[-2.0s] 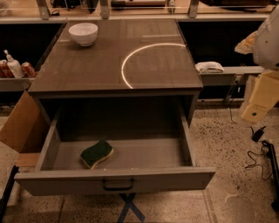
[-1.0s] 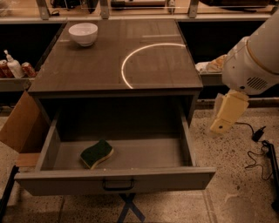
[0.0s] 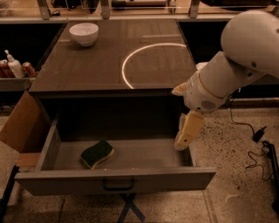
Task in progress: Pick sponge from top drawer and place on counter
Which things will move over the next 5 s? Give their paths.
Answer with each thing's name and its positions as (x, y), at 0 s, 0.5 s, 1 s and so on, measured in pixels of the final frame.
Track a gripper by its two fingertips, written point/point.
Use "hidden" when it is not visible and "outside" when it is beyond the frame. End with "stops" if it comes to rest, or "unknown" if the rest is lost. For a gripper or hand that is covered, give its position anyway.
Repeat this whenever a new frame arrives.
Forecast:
robot gripper: (178, 149)/(172, 92) (167, 151)/(164, 97) (155, 154)/(155, 102) (147, 155)/(148, 105) (144, 154)/(143, 104) (135, 155)/(131, 107) (126, 158)/(122, 112) (119, 162)/(114, 117) (113, 164)/(108, 120) (109, 167)/(103, 124) (105, 169)/(99, 128)

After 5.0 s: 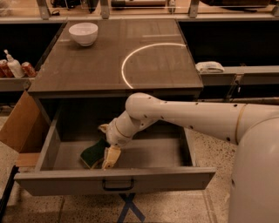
green and yellow sponge: (97, 154) (96, 155) (95, 156) (101, 145) (113, 134) (117, 127) (124, 108) (130, 87) (131, 73) (132, 58) (133, 49)
robot gripper: (105, 169)/(99, 128) (102, 167)/(98, 136) (101, 163)/(99, 142) (108, 151)/(104, 131) (122, 141)/(116, 118) (125, 134)/(120, 111) (131, 117)/(129, 93) (135, 97)/(136, 74) (134, 82)/(138, 62) (133, 67)/(140, 50) (134, 58)/(142, 43)

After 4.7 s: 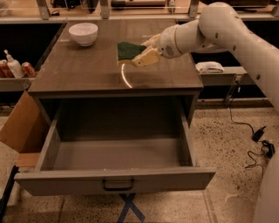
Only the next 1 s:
green and yellow sponge: (132, 53) (133, 54) (133, 67)
robot gripper: (133, 62)/(140, 46) (133, 61)/(144, 41) (129, 69)/(149, 37)

